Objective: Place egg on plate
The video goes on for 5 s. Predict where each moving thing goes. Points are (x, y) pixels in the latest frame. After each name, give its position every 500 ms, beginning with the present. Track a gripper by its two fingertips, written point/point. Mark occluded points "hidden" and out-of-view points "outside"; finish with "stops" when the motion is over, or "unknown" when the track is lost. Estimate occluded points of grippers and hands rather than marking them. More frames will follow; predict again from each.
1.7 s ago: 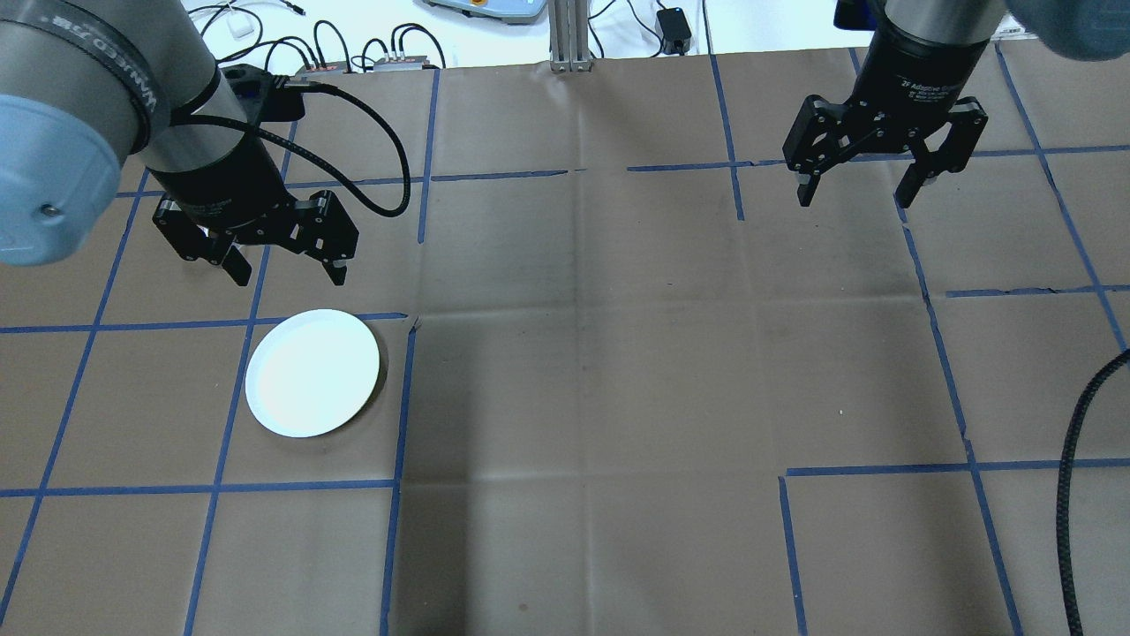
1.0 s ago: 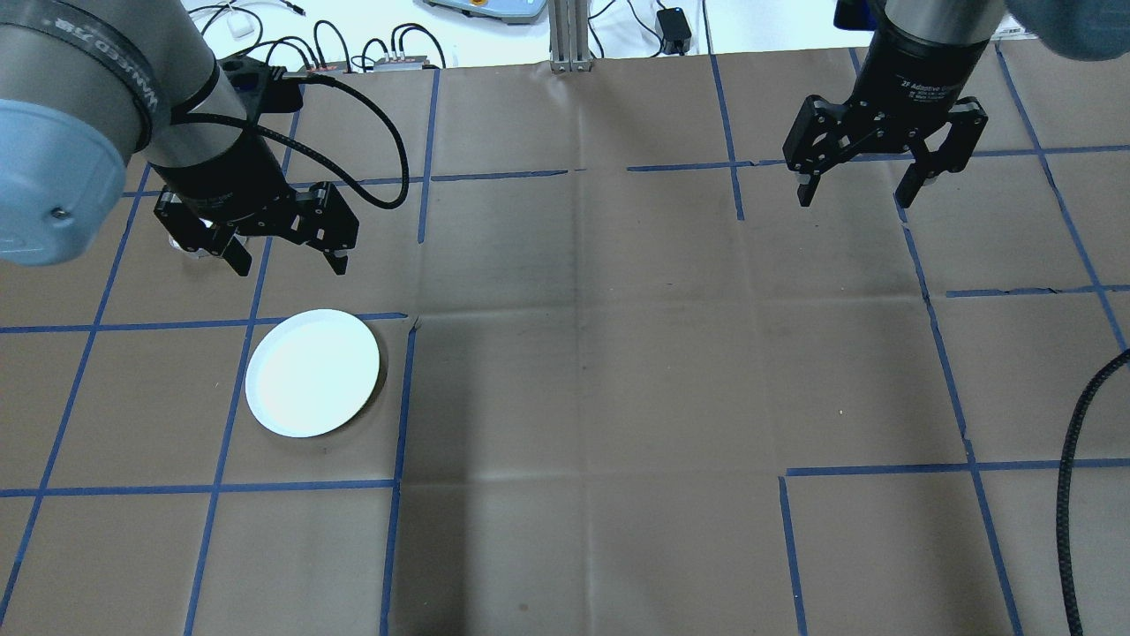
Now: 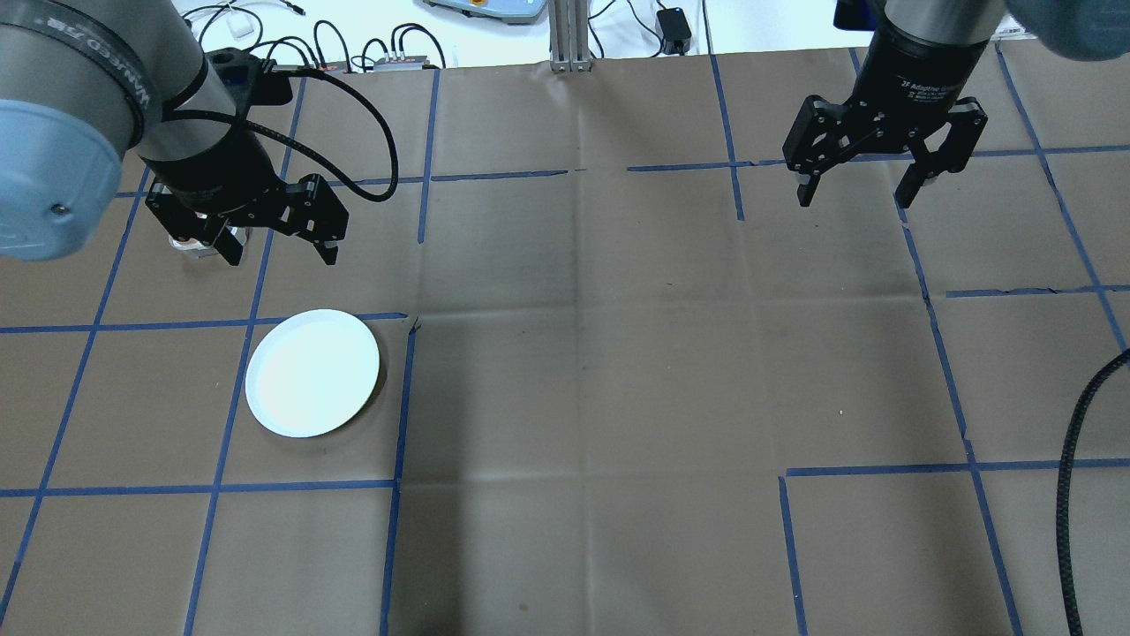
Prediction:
robot's left gripper: (240, 258)/(328, 259) (173, 251)/(254, 249) (141, 233)/(212, 226) (132, 223)/(195, 218) (144, 222)/(202, 218) (157, 234)/(210, 229) (158, 232)/(207, 228) (172, 235)/(198, 233) (181, 234)/(188, 233) (176, 226)/(176, 226) (181, 238)/(181, 238)

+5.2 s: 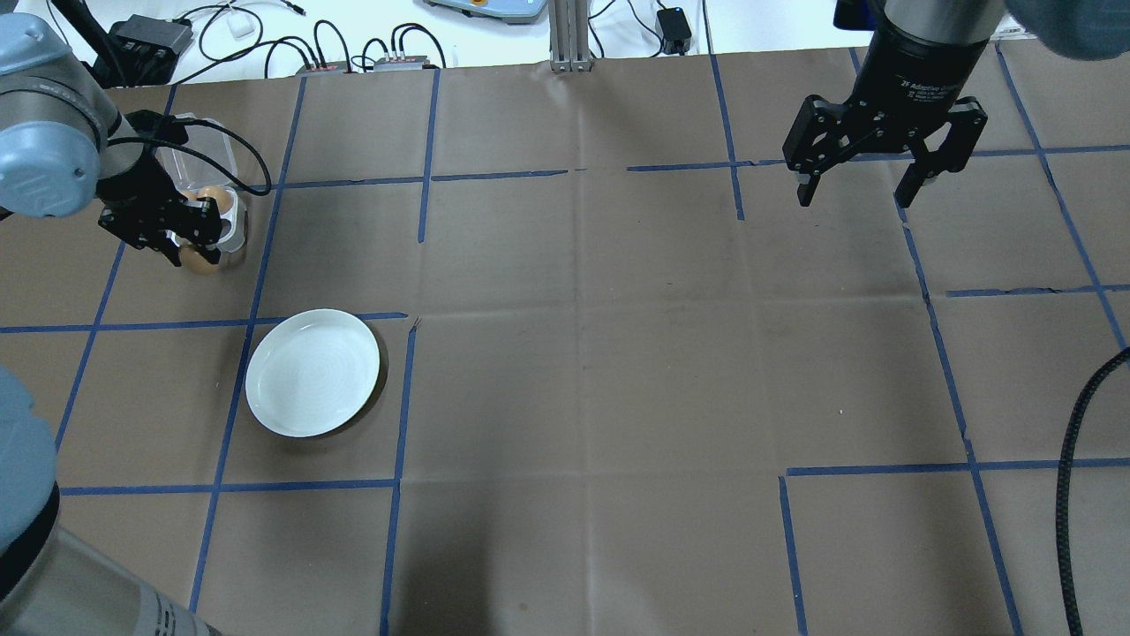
brown egg: (200, 256) (254, 322) (294, 356) (317, 330) stops
robot's left gripper: (200, 261)/(200, 261) (251, 329)/(267, 328) (246, 353)/(309, 347) (225, 322)/(288, 319) (185, 229)/(239, 247) (170, 169)/(200, 205) (190, 162)/(202, 202) (191, 174)/(198, 213) (190, 185)/(196, 216) (194, 201)/(197, 214) (190, 199)/(192, 206)

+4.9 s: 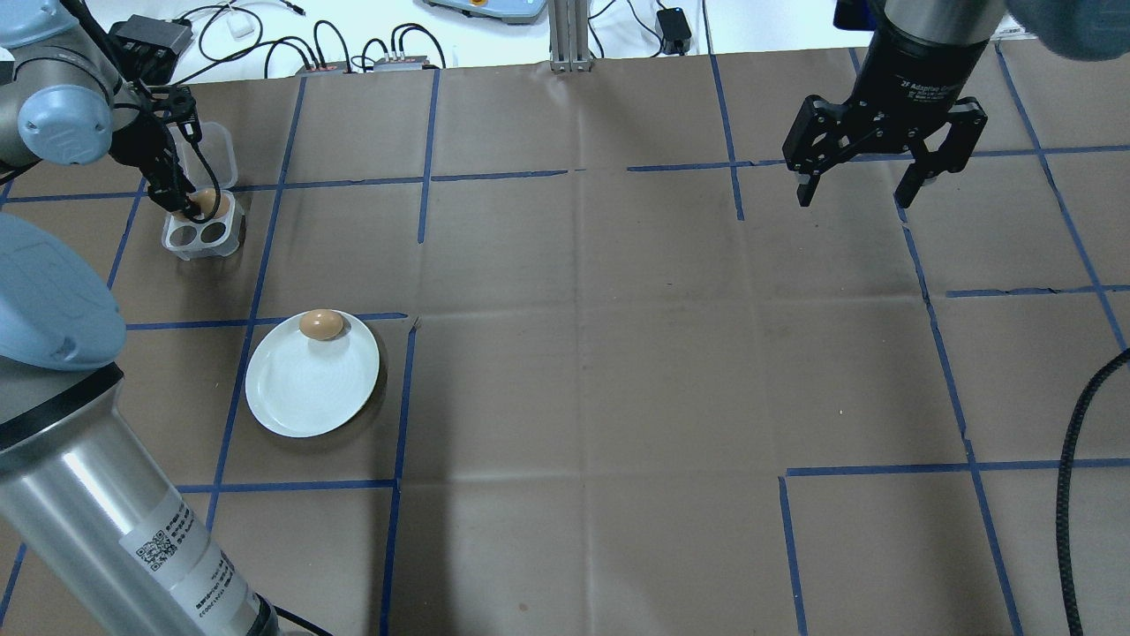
brown egg: (187, 205) (184, 203) (172, 202) (176, 235) (232, 332) (272, 358) (311, 360) (334, 348) stops
robot's left gripper: (191, 200)/(193, 208) (189, 201)/(189, 202) (179, 198)/(179, 198) (181, 225)/(181, 225) (242, 330)/(242, 330) (260, 335)/(292, 369) (267, 335)/(300, 370) (220, 258)/(257, 296) (170, 204)/(208, 237) (177, 173)/(210, 201) (191, 181)/(222, 209)

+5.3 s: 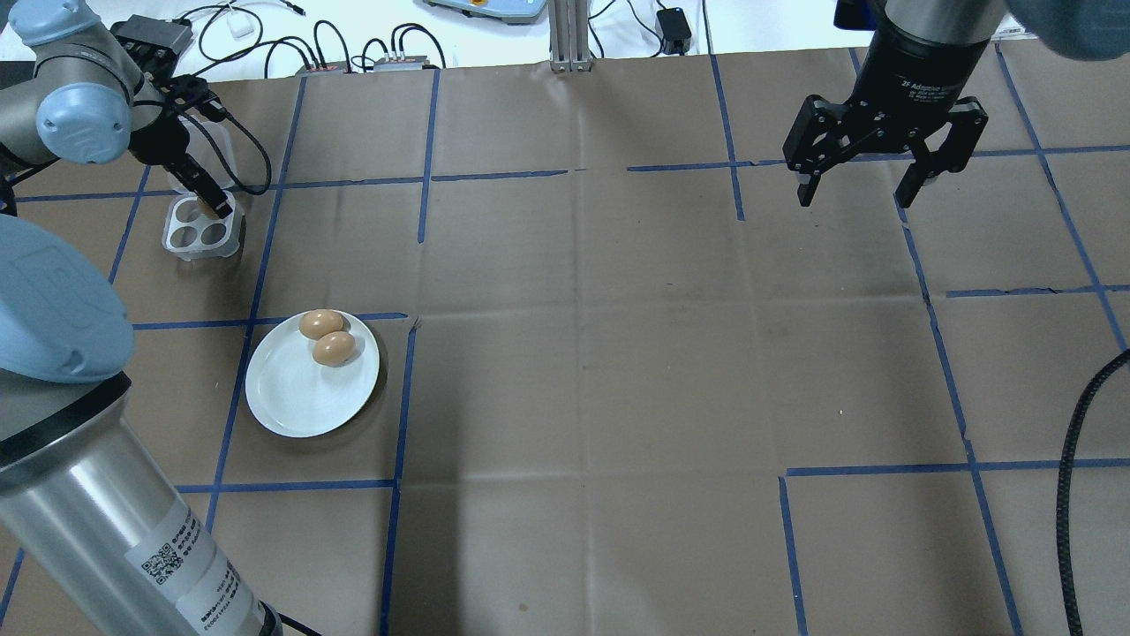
brown egg: (214, 205) (214, 205) (214, 205) (213, 204) (211, 203) (205, 203) (195, 202) (218, 276) (264, 337) (294, 352) (291, 347)
robot's left gripper: (198, 188)/(226, 214) (199, 190)/(227, 214) (200, 190)/(227, 213) (202, 190)/(226, 211) (208, 195)/(222, 208) (210, 199)/(210, 199) (198, 197)/(198, 197) (220, 277)/(220, 277) (255, 328)/(279, 343) (254, 328)/(290, 351) (223, 289)/(273, 313)

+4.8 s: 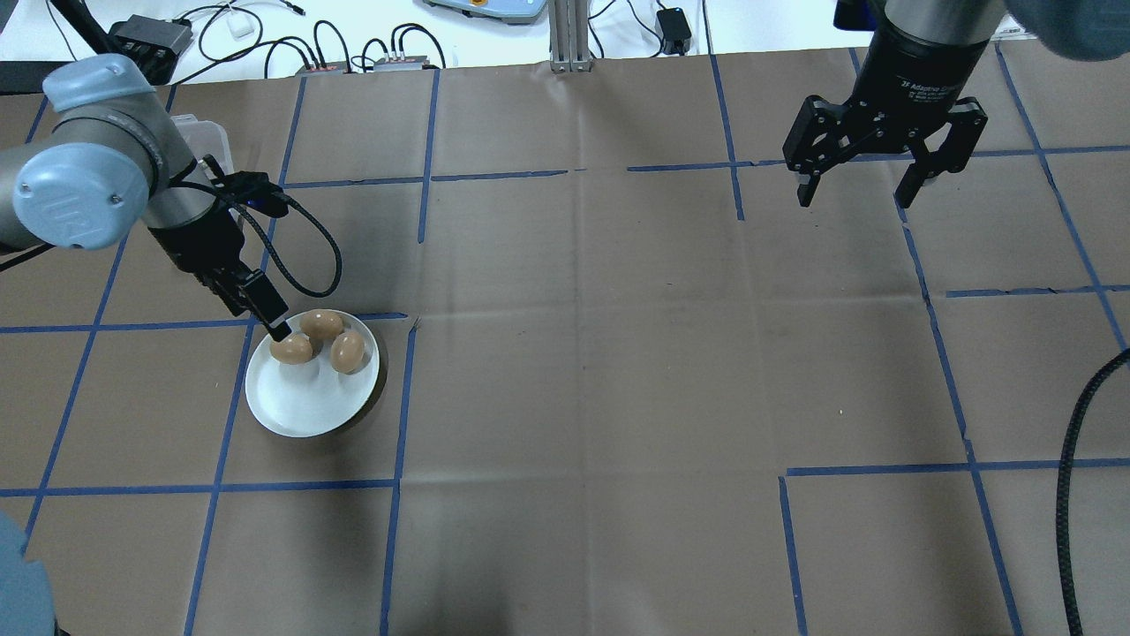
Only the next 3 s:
robot's left gripper: (242, 312)/(282, 336) (225, 277)/(293, 295) (233, 287)/(321, 284) (234, 282)/(327, 275) stops

